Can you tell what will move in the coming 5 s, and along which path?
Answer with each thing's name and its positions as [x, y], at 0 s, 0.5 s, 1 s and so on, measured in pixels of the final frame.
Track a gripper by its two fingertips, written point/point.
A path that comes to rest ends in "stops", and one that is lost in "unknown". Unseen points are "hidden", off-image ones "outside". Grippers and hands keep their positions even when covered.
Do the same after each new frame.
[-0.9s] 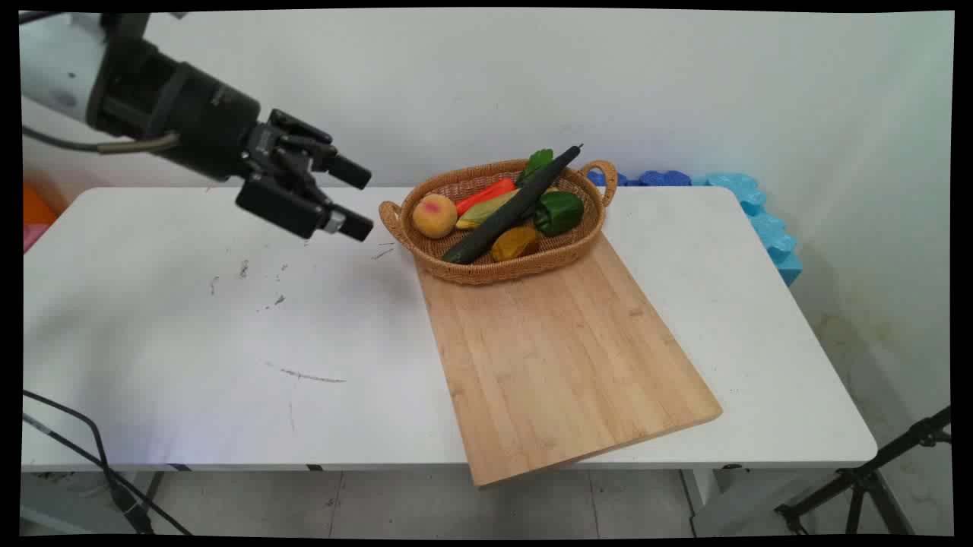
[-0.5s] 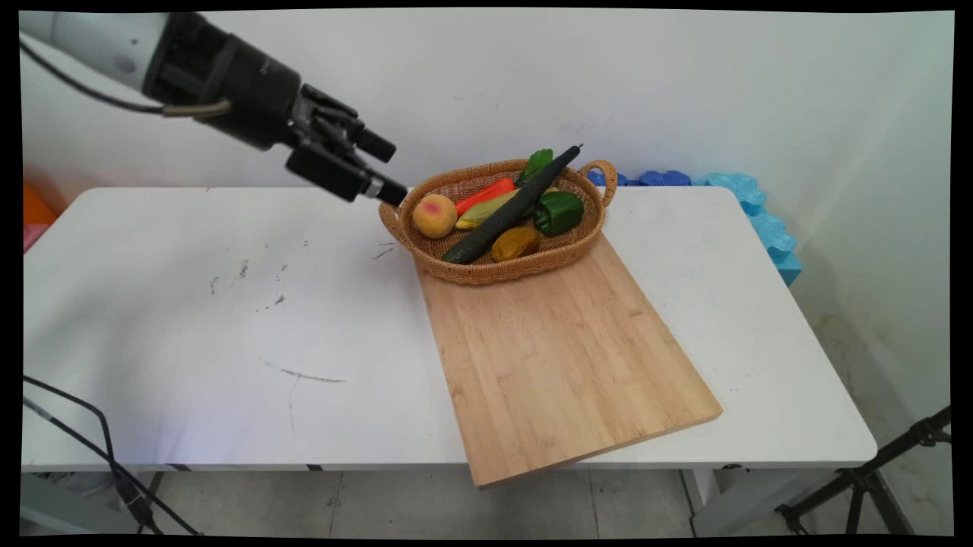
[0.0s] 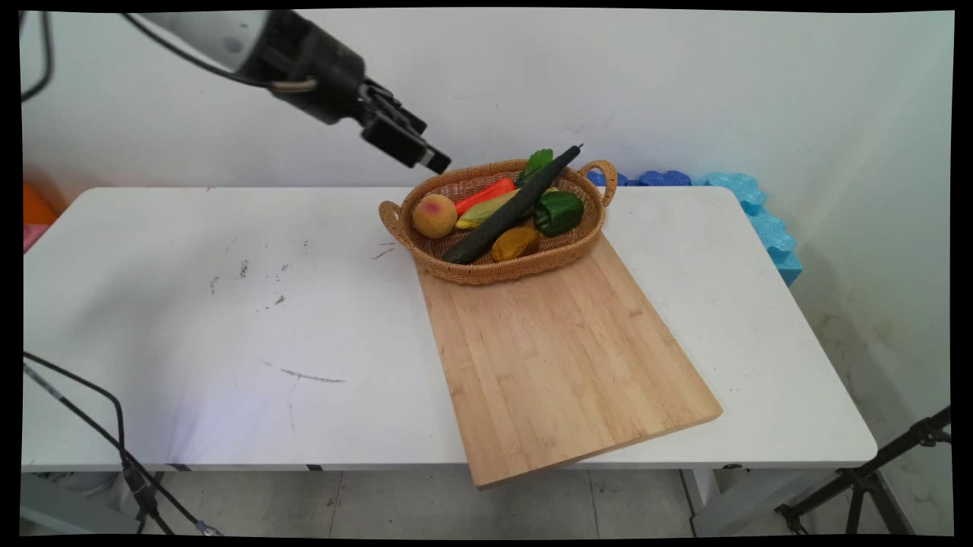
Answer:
long dark green cucumber: [511, 210] [511, 210] [511, 210] [511, 210] [511, 210] [509, 211] [510, 214] [511, 197] [511, 172] [517, 179] [519, 225]
black robot gripper: [445, 166]/[423, 128] [481, 168]/[467, 152] [509, 185]/[500, 172] [531, 204]/[518, 188] [543, 214]/[525, 193] [542, 214]/[522, 193] [537, 211]/[524, 195] [537, 192]/[527, 178] [539, 169]/[529, 154] [550, 174]/[540, 158] [556, 222]/[547, 205]

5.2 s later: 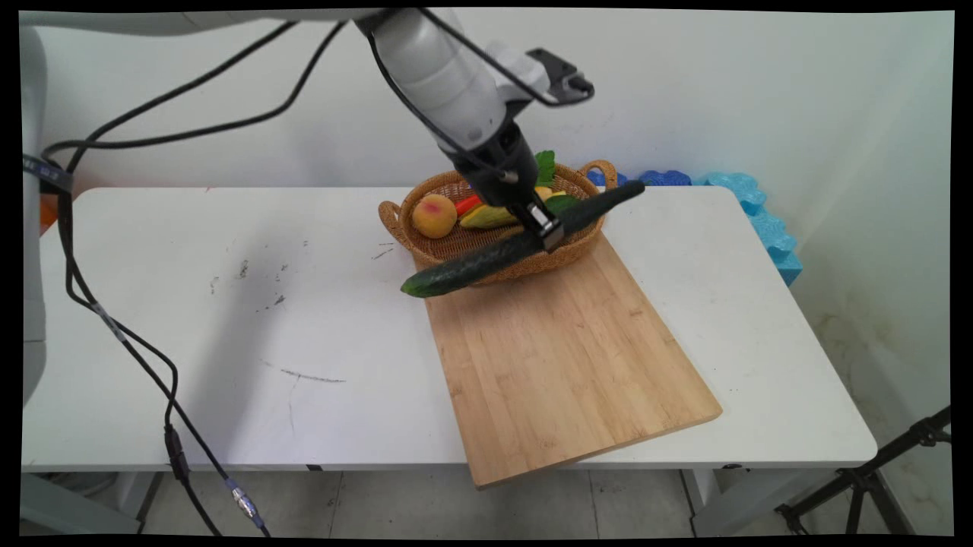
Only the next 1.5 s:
long dark green cucumber: [520, 246] [516, 278] [519, 294] [523, 306]
black robot gripper: [558, 243]/[549, 226] [550, 277]/[543, 261] [551, 294]/[544, 277] [555, 306]/[547, 289]

